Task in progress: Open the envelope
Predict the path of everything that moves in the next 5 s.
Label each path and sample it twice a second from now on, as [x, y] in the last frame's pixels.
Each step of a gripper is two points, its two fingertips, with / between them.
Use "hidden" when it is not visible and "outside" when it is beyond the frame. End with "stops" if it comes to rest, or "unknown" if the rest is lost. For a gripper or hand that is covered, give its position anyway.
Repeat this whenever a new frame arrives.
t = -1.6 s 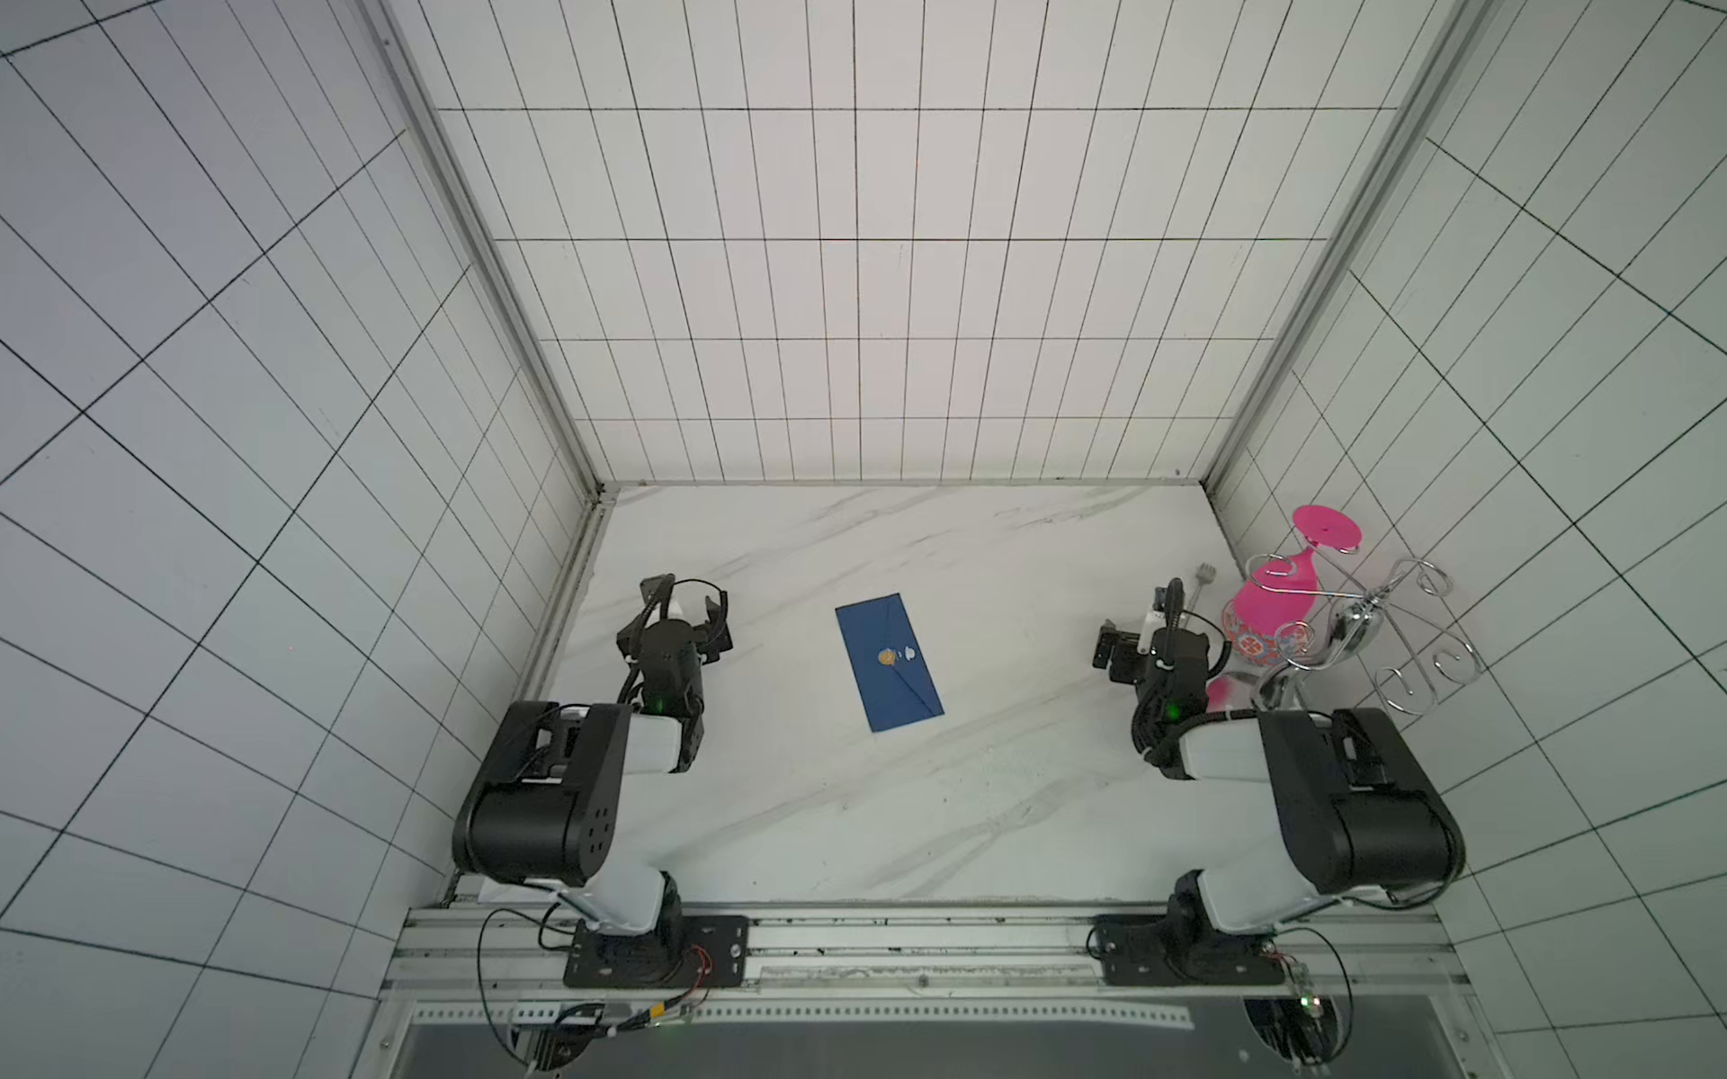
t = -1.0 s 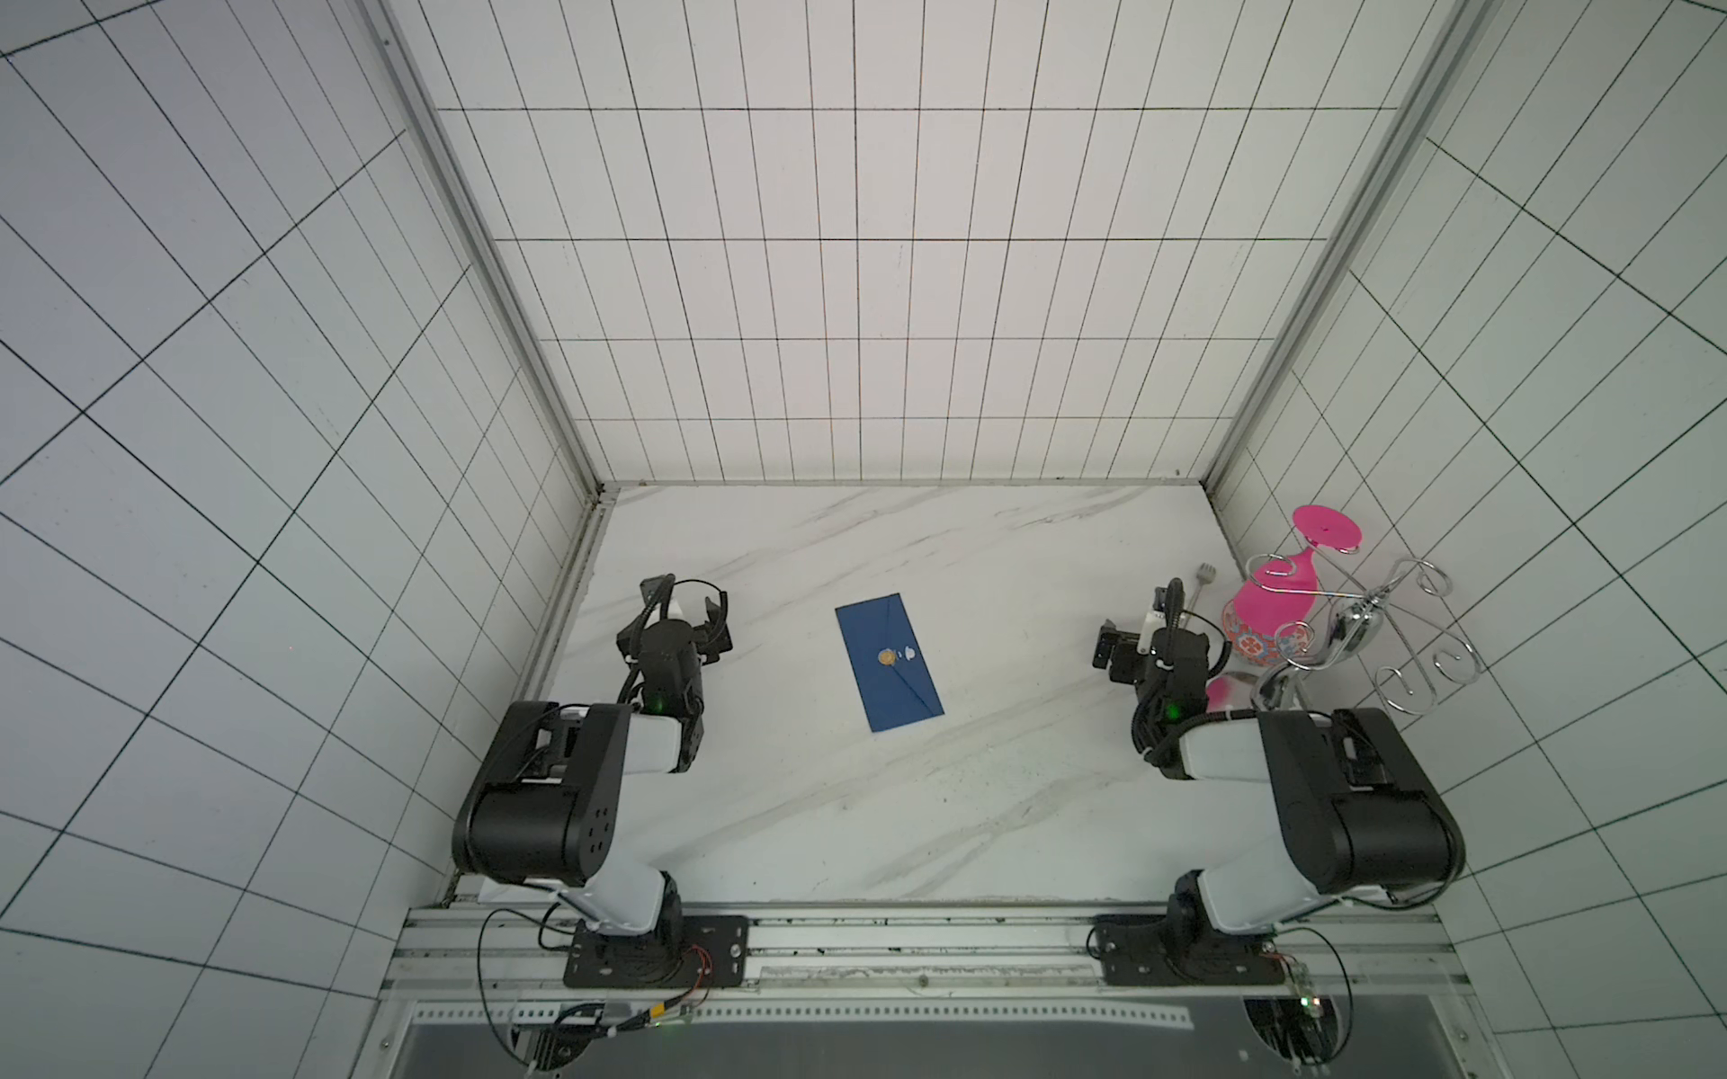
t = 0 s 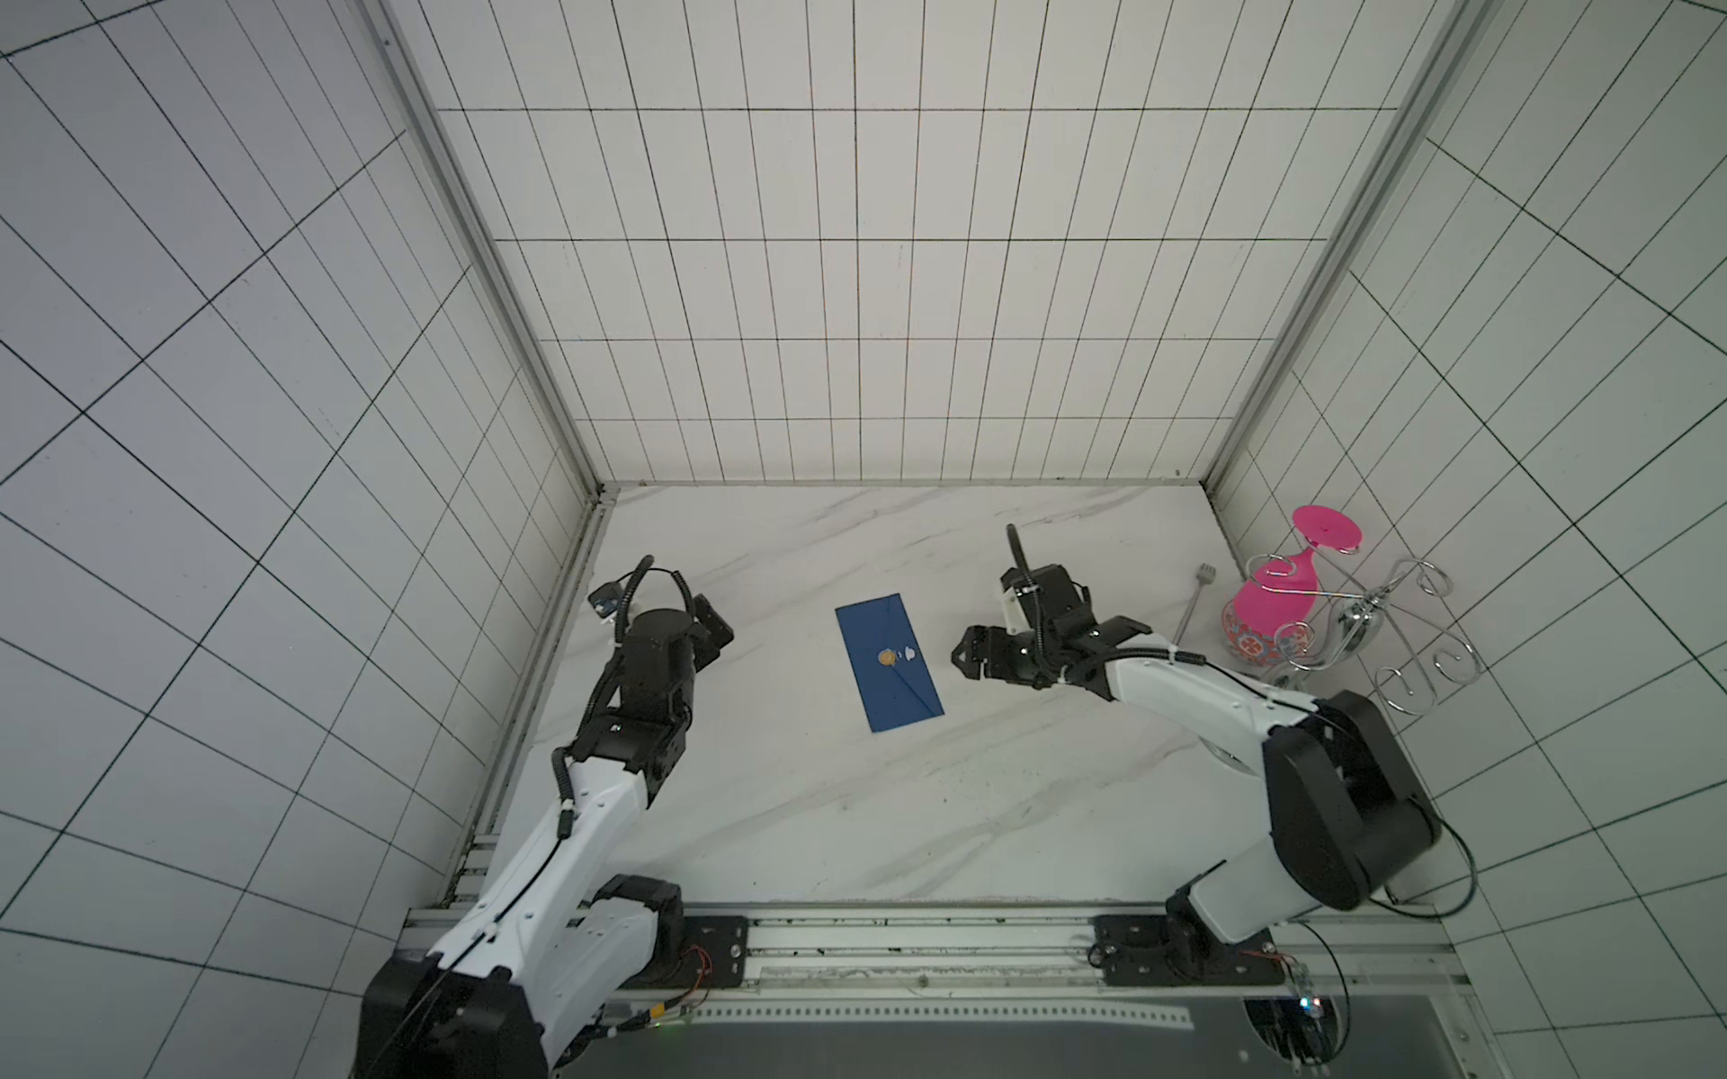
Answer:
blue envelope with gold seal: [890, 661] [890, 680] [892, 694] [894, 697] [890, 701] [893, 702] [899, 704] [897, 703] [889, 703] stops
robot's left gripper: [644, 643]/[701, 600] [656, 689]/[701, 641] [686, 685]/[732, 644] [751, 691]/[795, 662] [806, 680]/[844, 662] [849, 662]/[888, 654] [852, 658]/[890, 649] [881, 662]/[920, 661] [864, 662]/[905, 659] [852, 645]/[895, 639] [844, 665]/[888, 658]
robot's right gripper: [955, 655]/[1002, 662] [858, 709]/[901, 705] [883, 756]/[929, 745] [909, 696]/[953, 698] [914, 710]/[956, 713] [942, 641]/[983, 653] [930, 635]/[969, 649] [944, 640]/[983, 656] [944, 641]/[982, 658] [928, 650]/[966, 665] [917, 642]/[955, 656]

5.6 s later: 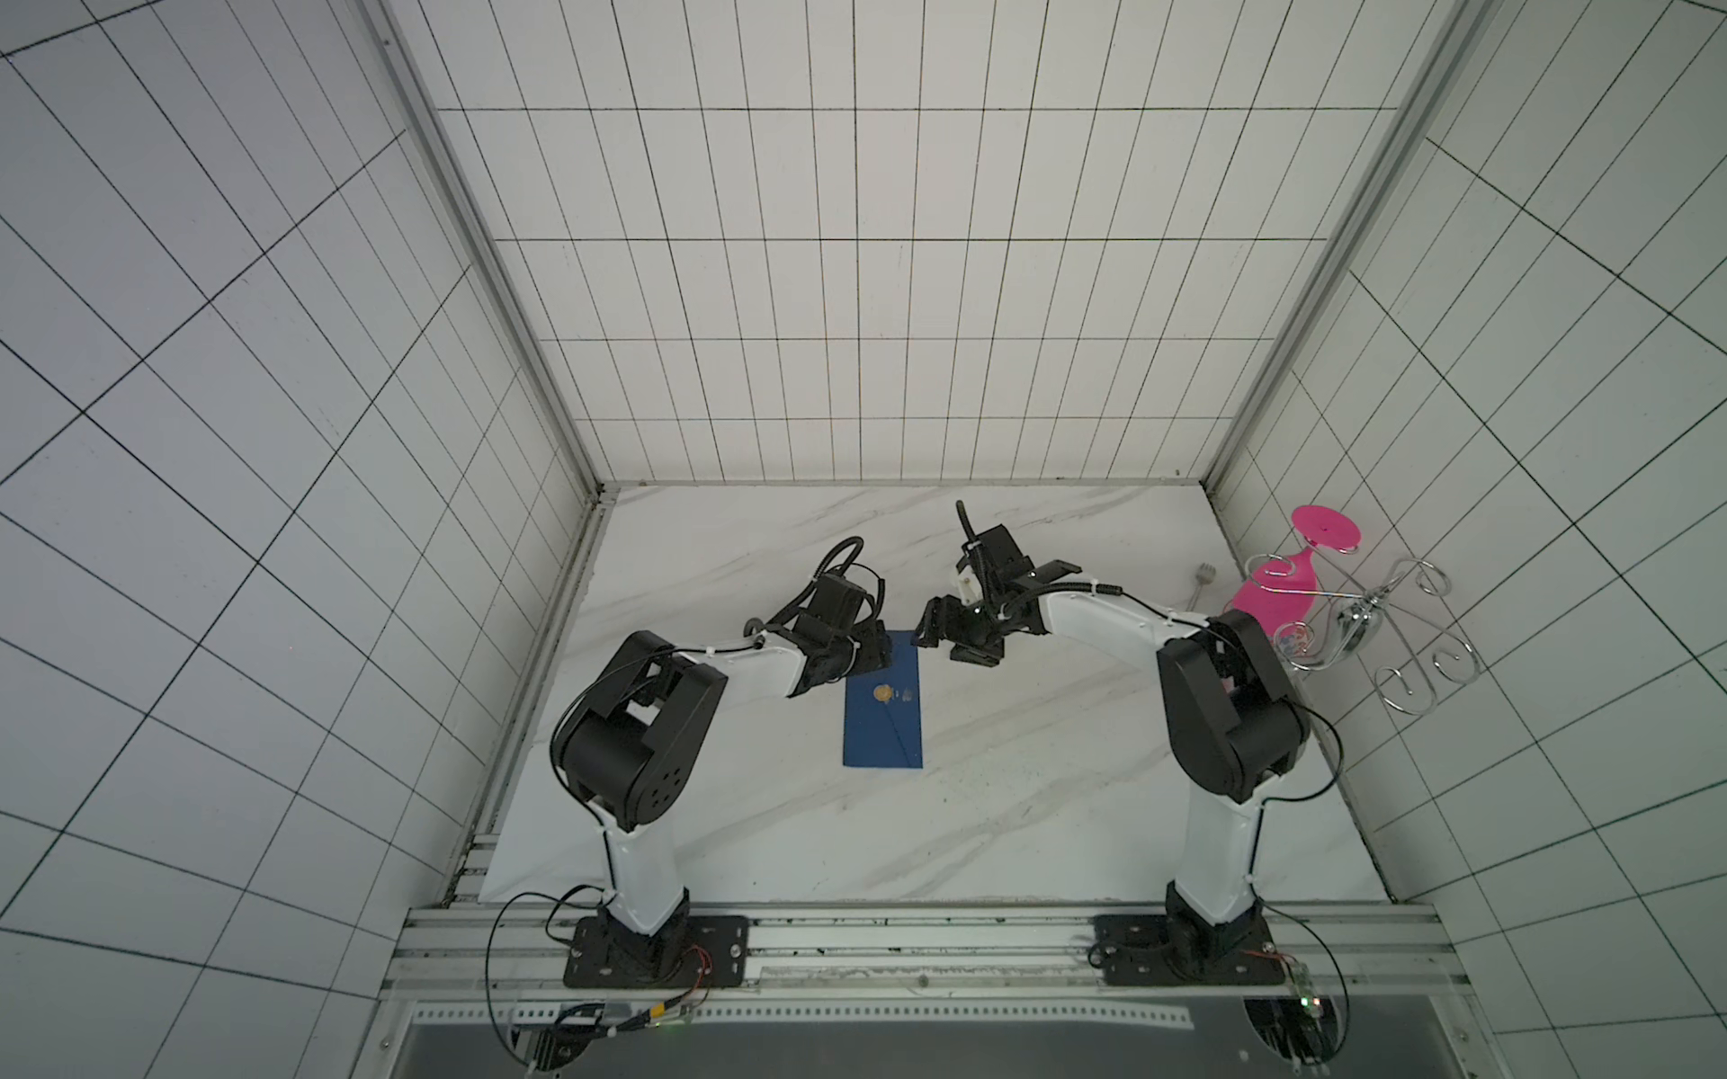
robot's left gripper: [850, 655]/[888, 646] [852, 650]/[878, 641] [860, 646]/[875, 641] [846, 655]/[874, 647] [804, 675]/[844, 664] [834, 666]/[858, 660] [837, 658]/[859, 652] [838, 654]/[859, 649] [845, 652]/[866, 647] stops
robot's right gripper: [912, 642]/[950, 656] [893, 649]/[931, 667] [874, 622]/[907, 647] [889, 625]/[923, 647] [899, 639]/[937, 655] [878, 640]/[916, 654] [864, 629]/[896, 649] [874, 618]/[902, 640] [888, 599]/[926, 612] [881, 615]/[918, 628] [900, 616]/[934, 636]

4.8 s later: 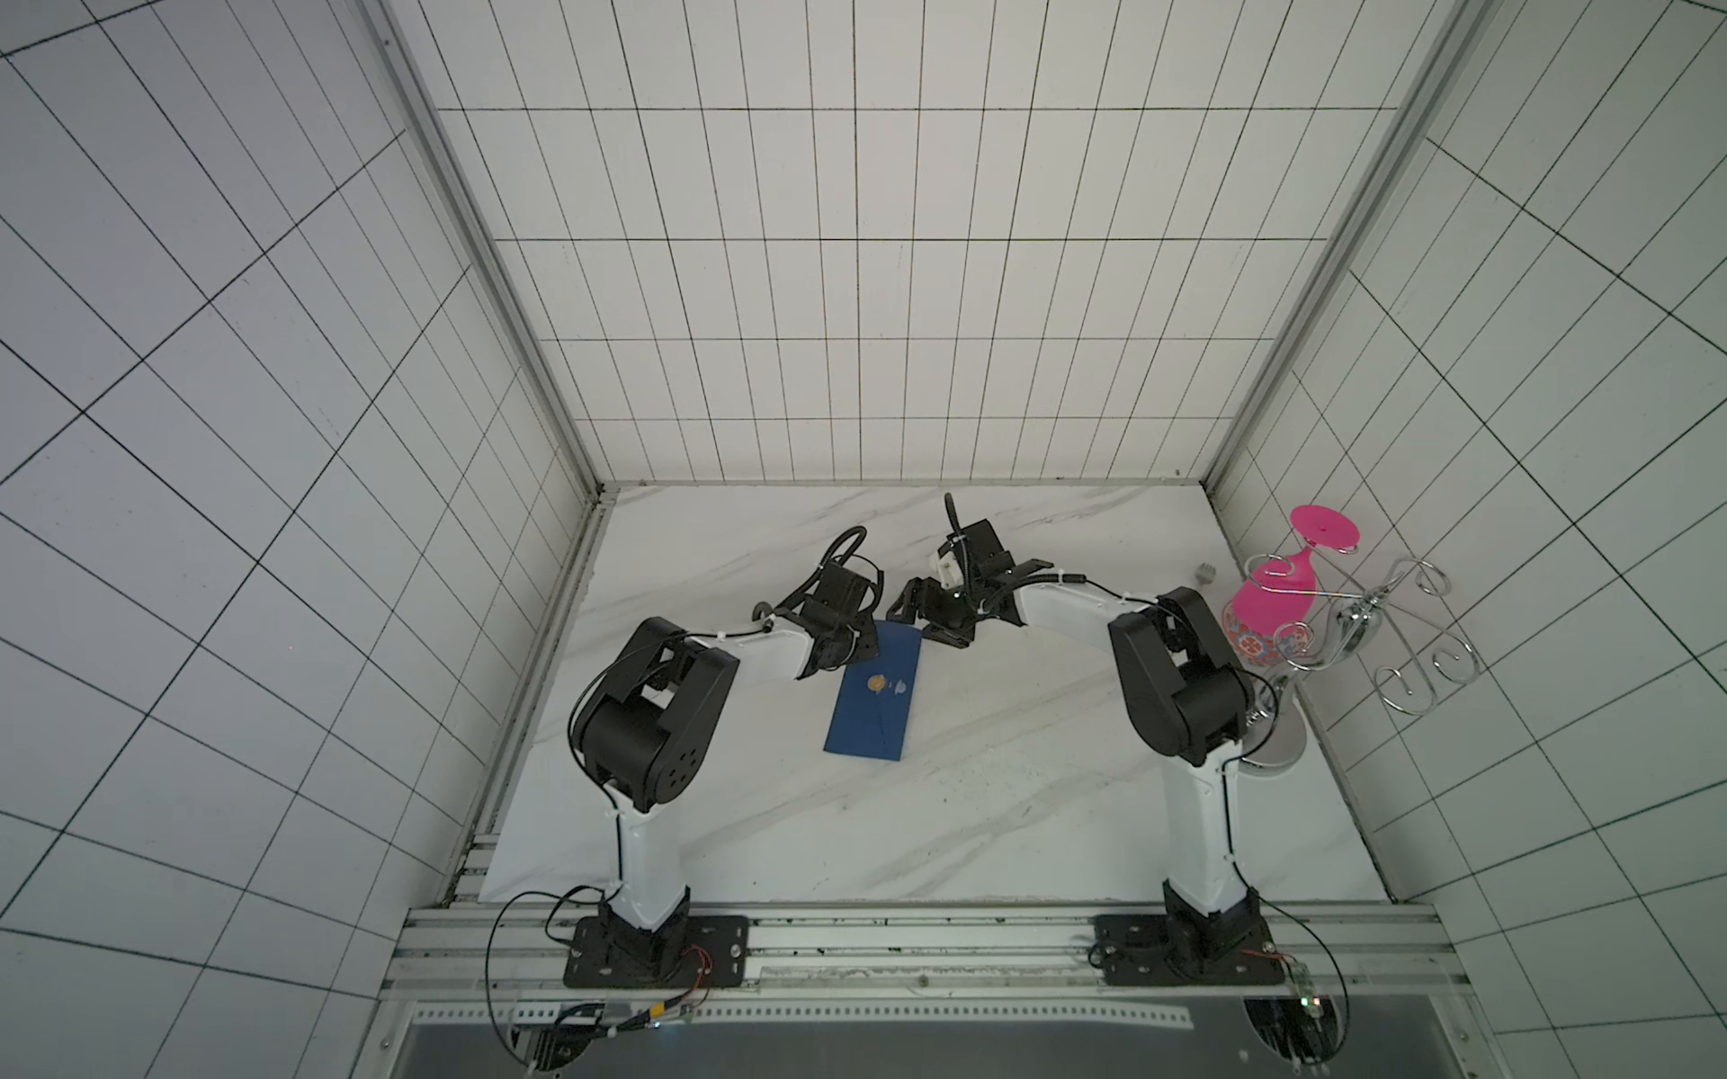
robot's left gripper: [851, 648]/[870, 643] [853, 646]/[872, 642] [854, 646]/[873, 642] [845, 642]/[865, 638] [846, 642]/[865, 638] [854, 642]/[873, 638] [853, 648]/[873, 644] [831, 692]/[859, 688] [844, 692]/[872, 689] [854, 678]/[881, 675] [866, 677]/[892, 674]
robot's right gripper: [887, 616]/[921, 634] [910, 627]/[949, 646] [885, 625]/[919, 651] [880, 606]/[899, 634] [882, 616]/[905, 640] [894, 636]/[925, 659] [920, 653]/[957, 675] [915, 636]/[953, 653] [908, 637]/[946, 654] [906, 635]/[943, 653] [915, 627]/[954, 643]

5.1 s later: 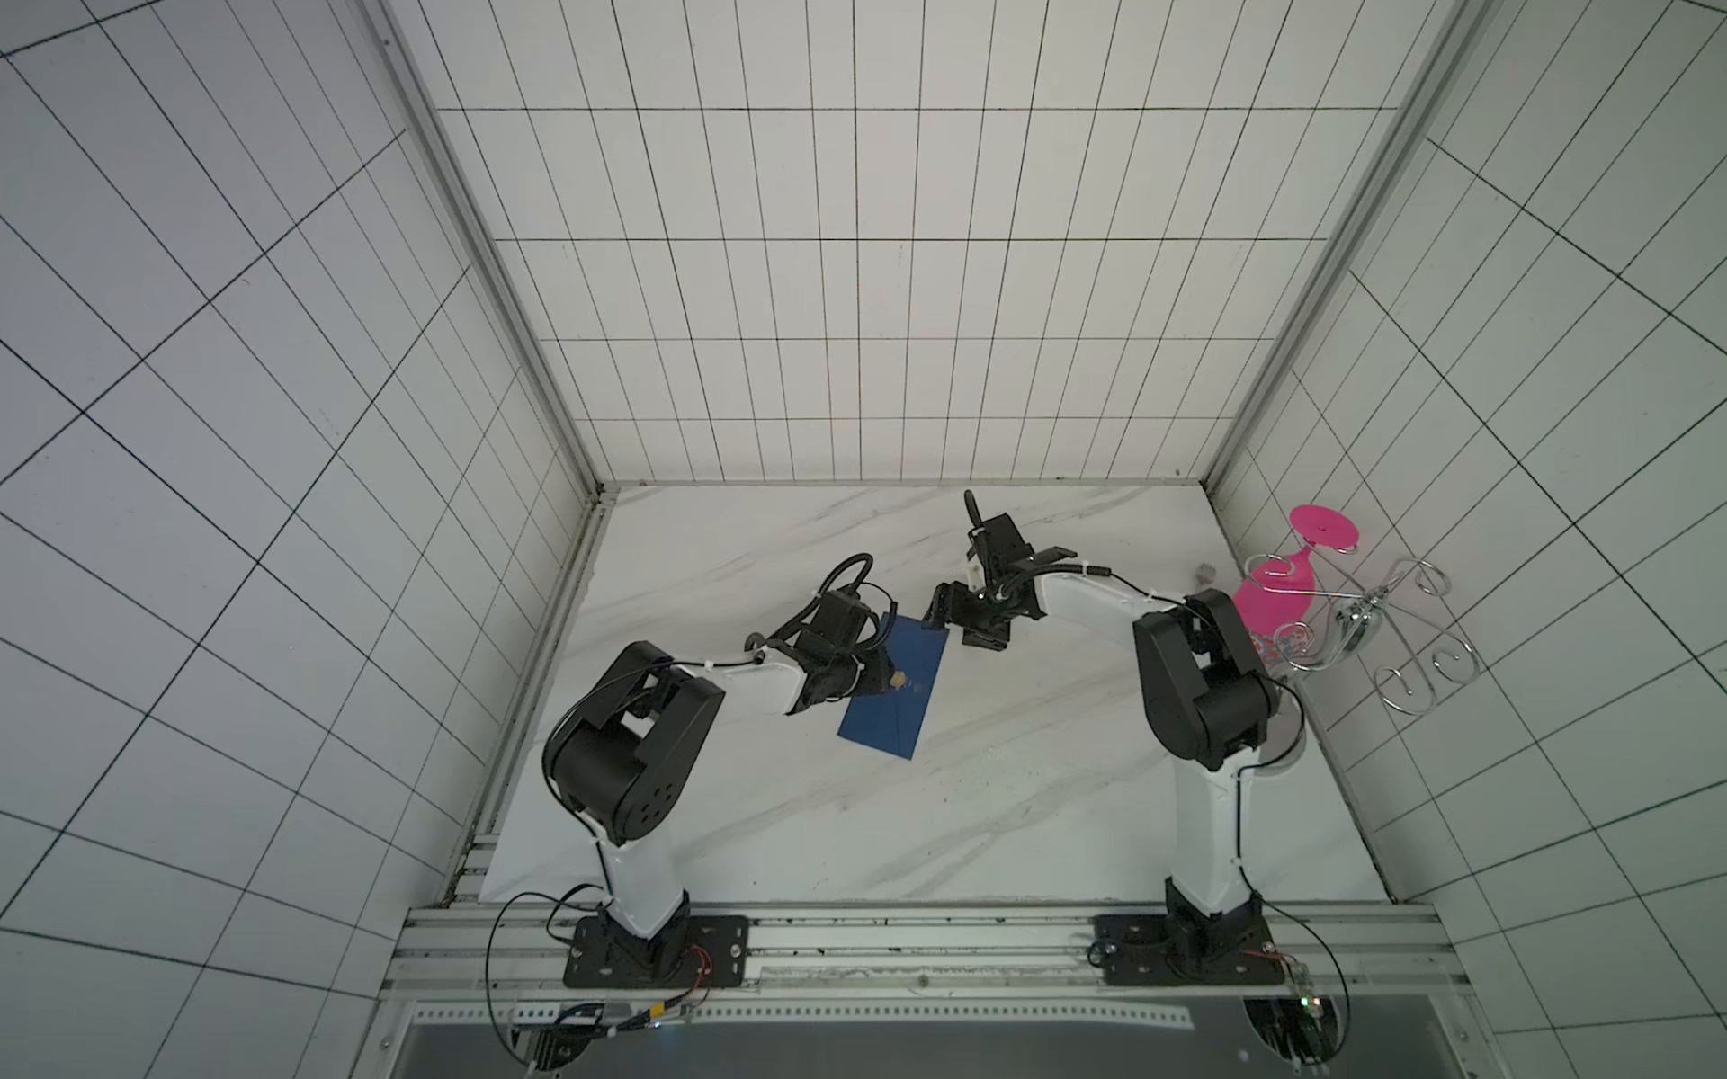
blue envelope with gold seal: [893, 682] [899, 673] [907, 650] [906, 651] [905, 653] [925, 659] [942, 682] [931, 669] [915, 672] stops
robot's left gripper: [867, 675]/[892, 672] [870, 668]/[895, 665] [877, 660]/[901, 657] [878, 658]/[901, 656] [871, 668]/[896, 666] [795, 671]/[824, 655] [849, 666]/[865, 650] [871, 674]/[882, 665] [878, 671]/[885, 665] stops
robot's right gripper: [924, 625]/[964, 640] [908, 618]/[948, 631] [890, 606]/[918, 628] [879, 612]/[900, 635] [894, 633]/[896, 635] [924, 621]/[925, 623] [925, 654]/[926, 655] [914, 640]/[914, 641] [898, 650]/[899, 651] stops

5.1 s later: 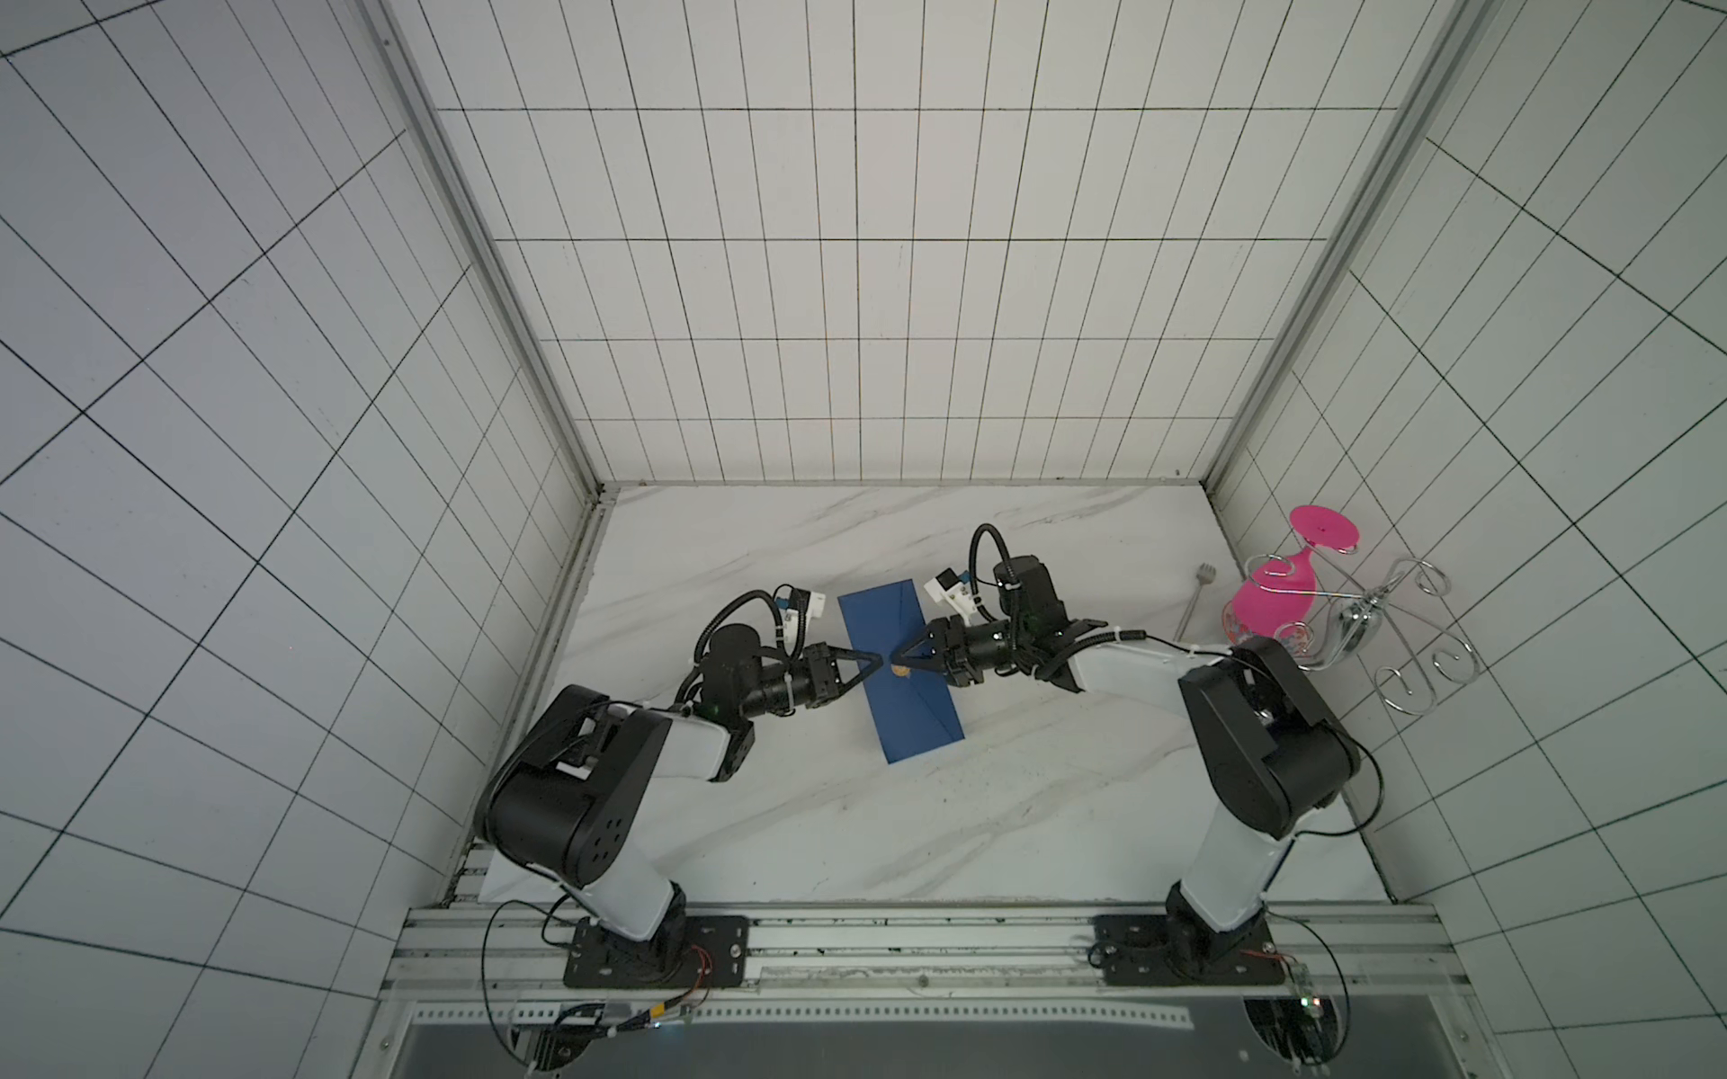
blue envelope with gold seal: [901, 669] [897, 668] [891, 666] [885, 672] [890, 677] [897, 687] [892, 701] [882, 691] [878, 695] stops
robot's right gripper: [893, 656]/[904, 667] [902, 665]/[903, 666] [898, 662]/[898, 664] [889, 671]/[889, 672] [908, 657]/[924, 678] [929, 636]/[981, 640] [898, 651]/[944, 648] [874, 636]/[922, 631] [874, 640]/[919, 630] [888, 630]/[930, 616] [880, 638]/[907, 632]

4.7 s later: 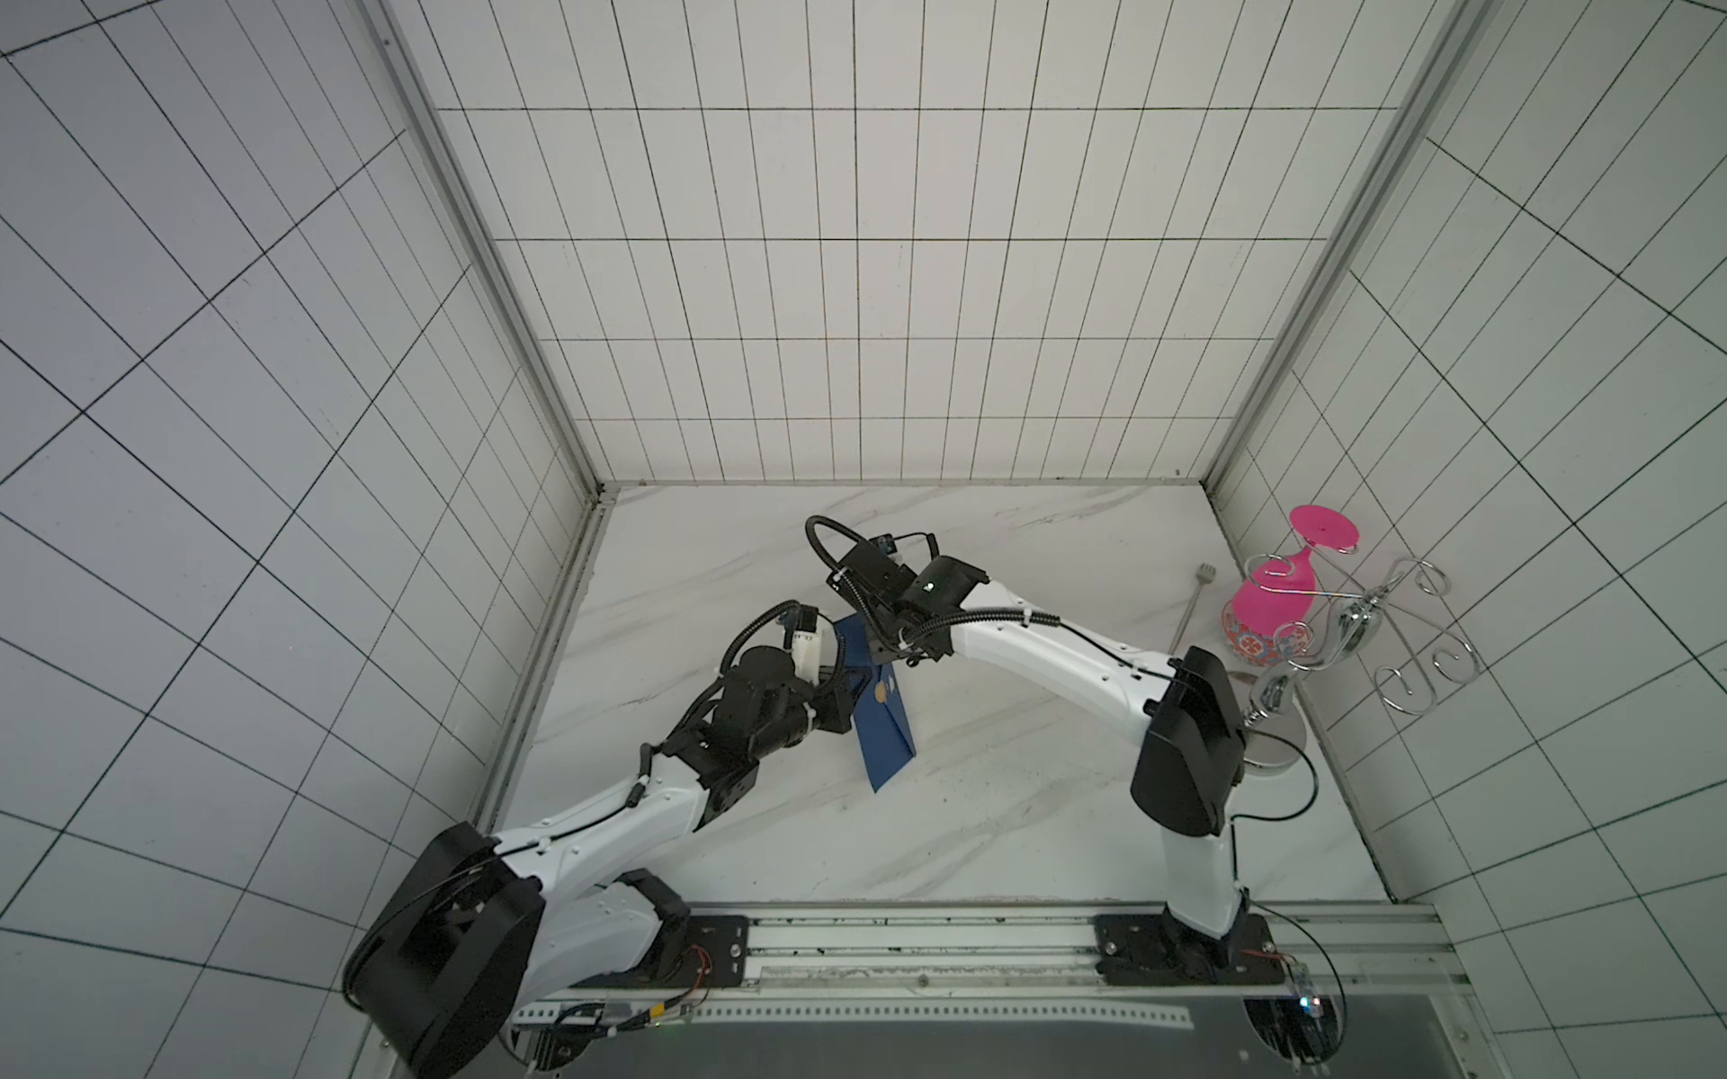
blue envelope with gold seal: [872, 699] [869, 696] [865, 698] [861, 699] [872, 691] [883, 694] [884, 682] [876, 661] [862, 614] [870, 600] [877, 603]
robot's left gripper: [868, 672]/[869, 672] [864, 671]/[865, 671] [861, 673]/[862, 673] [858, 670]/[860, 670] [860, 670]/[861, 670] [875, 679]/[876, 679] [875, 669]/[876, 669] [852, 651]/[853, 651] [842, 602]/[842, 601] [849, 592]/[850, 592] [832, 608]/[854, 592]
robot's right gripper: [887, 634]/[925, 622] [875, 643]/[901, 638] [878, 649]/[885, 647] [881, 644]/[883, 644] [910, 638]/[913, 638] [910, 652]/[925, 650] [907, 676]/[934, 677] [924, 667]/[952, 675] [942, 657]/[954, 682] [919, 640]/[918, 649] [921, 636]/[921, 637]

